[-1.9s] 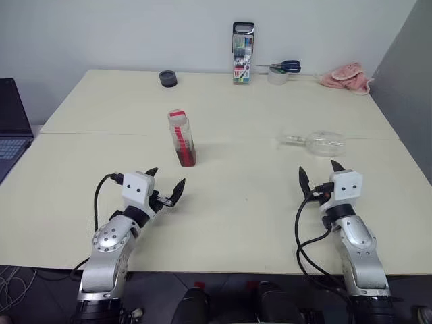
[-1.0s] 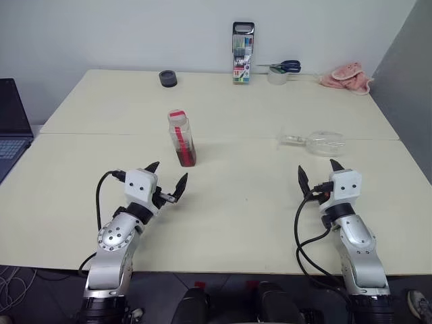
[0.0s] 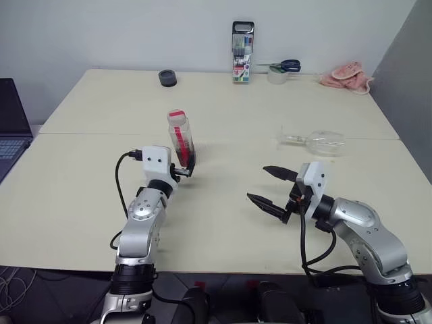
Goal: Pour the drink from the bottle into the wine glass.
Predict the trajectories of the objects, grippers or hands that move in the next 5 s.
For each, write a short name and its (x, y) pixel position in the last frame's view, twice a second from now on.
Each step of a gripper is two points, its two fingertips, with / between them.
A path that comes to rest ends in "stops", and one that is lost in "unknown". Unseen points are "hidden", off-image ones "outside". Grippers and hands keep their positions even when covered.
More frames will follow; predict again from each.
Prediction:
clear drink bottle with red tape: (183, 140) (183, 140) (183, 140) (183, 140) (182, 140) (200, 145) (238, 162) (248, 168) (248, 170) (250, 173) (246, 162)
white bottle cap with red stripe: (177, 116) (177, 116) (177, 116) (177, 116) (177, 117) (196, 123) (238, 139) (250, 147) (251, 150) (253, 152) (248, 138)
left gripper: (164, 148)/(194, 153) (166, 138)/(198, 142) (166, 130)/(201, 132) (162, 125)/(197, 125) (167, 125)/(191, 125) (190, 130)/(212, 131) (241, 146)/(252, 158) (256, 152)/(264, 166) (258, 154)/(264, 169) (260, 157)/(266, 173) (255, 144)/(262, 158)
right gripper: (246, 194)/(263, 168) (246, 192)/(261, 165) (246, 193)/(260, 164) (246, 195)/(259, 165) (246, 195)/(259, 165) (247, 181)/(262, 153) (241, 163)/(263, 136) (232, 154)/(258, 131) (235, 151)/(251, 135) (241, 159)/(248, 138) (239, 149)/(259, 131)

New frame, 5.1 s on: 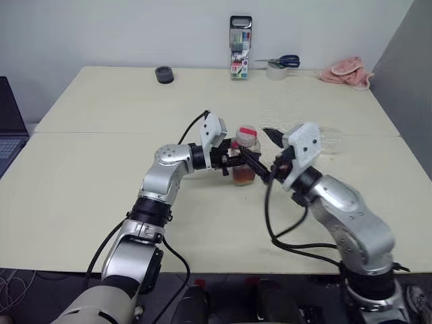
clear drink bottle with red tape: (245, 159) (244, 161) (244, 165) (246, 169) (242, 161) (242, 160) (242, 160) (240, 165) stops
white bottle cap with red stripe: (246, 135) (248, 138) (248, 143) (250, 148) (245, 138) (246, 138) (246, 139) (245, 143) (242, 141) stops
left gripper: (253, 141)/(261, 155) (253, 143)/(261, 157) (253, 148)/(260, 164) (256, 152)/(262, 171) (251, 144)/(259, 159) (251, 143)/(259, 158) (251, 143)/(259, 158) (251, 148)/(257, 166) (248, 147)/(254, 166) stops
right gripper: (238, 146)/(262, 129) (234, 133)/(253, 122) (235, 146)/(246, 130) (238, 158)/(241, 139) (239, 148)/(262, 123) (234, 143)/(253, 123) (229, 138)/(244, 123) (226, 148)/(237, 129) (223, 151)/(239, 122) (227, 143)/(247, 115) (235, 146)/(254, 119)

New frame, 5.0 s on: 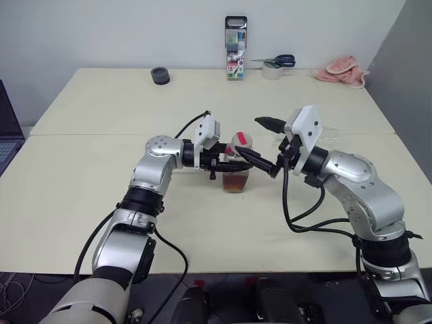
clear drink bottle with red tape: (237, 165) (236, 165) (235, 165) (236, 165) (236, 165) (236, 167) (237, 168) (238, 169) (237, 172) (226, 167) (188, 141)
white bottle cap with red stripe: (242, 141) (240, 141) (238, 142) (239, 142) (239, 142) (240, 143) (242, 142) (244, 141) (259, 126) (316, 196) (313, 198)
left gripper: (248, 147)/(253, 166) (246, 147)/(252, 165) (244, 147)/(250, 166) (245, 147)/(251, 166) (245, 147)/(251, 166) (246, 148)/(252, 167) (247, 150)/(253, 169) (248, 151)/(254, 170) (247, 156)/(253, 175) (236, 151)/(242, 168) (188, 124)/(202, 134)
right gripper: (235, 146)/(254, 119) (237, 148)/(257, 120) (248, 142)/(269, 117) (244, 147)/(264, 120) (246, 155)/(264, 126) (236, 153)/(253, 121) (235, 150)/(249, 123) (234, 148)/(246, 126) (246, 130)/(257, 114) (307, 194)/(320, 189) (312, 202)/(333, 186)

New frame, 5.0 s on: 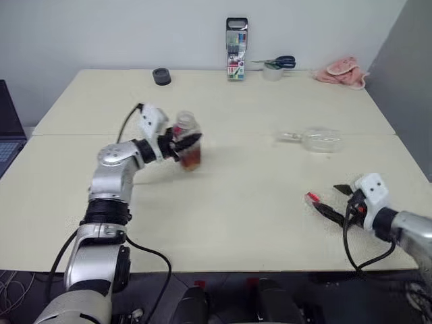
clear drink bottle with red tape: (188, 141) (141, 132) (132, 138) (131, 139) (131, 139) (134, 138) (115, 144) (118, 143) (119, 143) (115, 145) (112, 145)
white bottle cap with red stripe: (313, 198) (317, 200) (314, 199) (314, 199) (314, 199) (317, 201) (306, 194) (308, 196) (308, 196) (306, 195) (303, 195)
clear wine glass: (310, 138) (315, 140) (311, 138) (310, 138) (309, 138) (313, 140) (299, 135) (302, 136) (300, 130) (271, 123) (228, 133)
left gripper: (188, 124)/(202, 134) (130, 116)/(153, 118) (120, 126)/(148, 128) (119, 144)/(150, 151) (121, 163)/(149, 172) (179, 157)/(196, 182) (183, 152)/(196, 180) (189, 150)/(200, 178) (193, 147)/(205, 176) (190, 154)/(204, 180) (166, 166)/(184, 188)
right gripper: (312, 202)/(333, 186) (229, 171)/(245, 146) (213, 171)/(228, 146) (224, 175)/(241, 153) (237, 179)/(257, 163) (263, 141)/(282, 144) (273, 127)/(297, 134) (274, 122)/(297, 132) (279, 126)/(293, 126) (259, 137)/(266, 135) (221, 150)/(228, 147)

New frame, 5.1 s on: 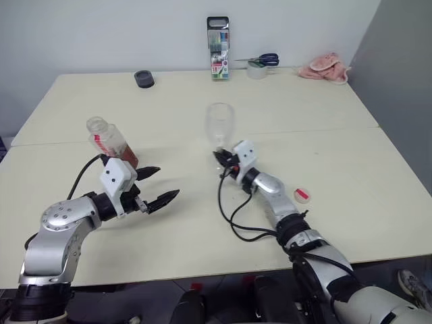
clear drink bottle with red tape: (112, 145) (124, 141) (121, 142) (122, 142) (123, 142) (133, 139) stops
white bottle cap with red stripe: (302, 195) (309, 198) (308, 198) (309, 198) (309, 198) (316, 200) stops
clear wine glass: (220, 136) (205, 144) (203, 144) (203, 145) (204, 145) (211, 144) stops
left gripper: (161, 168)/(180, 190) (148, 159)/(170, 178) (146, 134)/(171, 157) (149, 136)/(173, 156) (136, 153)/(164, 168) (107, 174)/(139, 179) (111, 159)/(141, 167) (115, 146)/(143, 156) (118, 140)/(146, 150) (120, 137)/(147, 146) (124, 137)/(145, 143)
right gripper: (213, 152)/(221, 149) (200, 159)/(209, 156) (196, 164)/(211, 153) (200, 174)/(219, 155) (229, 194)/(242, 168) (224, 208)/(233, 176) (221, 208)/(231, 174) (218, 205)/(228, 171) (214, 198)/(222, 161) (212, 193)/(222, 157) (211, 179)/(226, 144)

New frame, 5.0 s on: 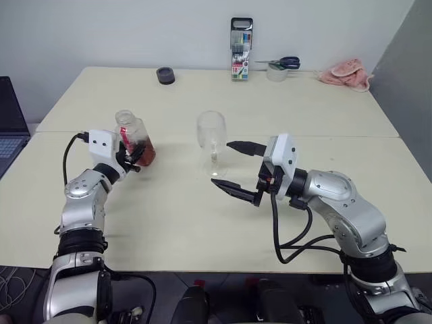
clear drink bottle with red tape: (136, 138) (168, 110) (171, 101) (173, 96) (174, 89) (175, 86) (172, 84) (169, 80) (169, 76) (167, 72) (167, 73)
left gripper: (124, 137)/(145, 143) (159, 109)/(178, 116) (176, 90)/(180, 112) (177, 85)/(176, 107) (179, 78)/(176, 101) (180, 75)/(176, 98) (176, 72)/(173, 95) (172, 67)/(169, 91) (171, 63)/(168, 87) stops
right gripper: (211, 179)/(226, 144) (224, 169)/(244, 138) (229, 154)/(251, 128) (228, 152)/(250, 126) (225, 160)/(246, 134) (221, 163)/(242, 138) (219, 161)/(242, 137) (220, 159)/(242, 136) (217, 160)/(239, 136) stops

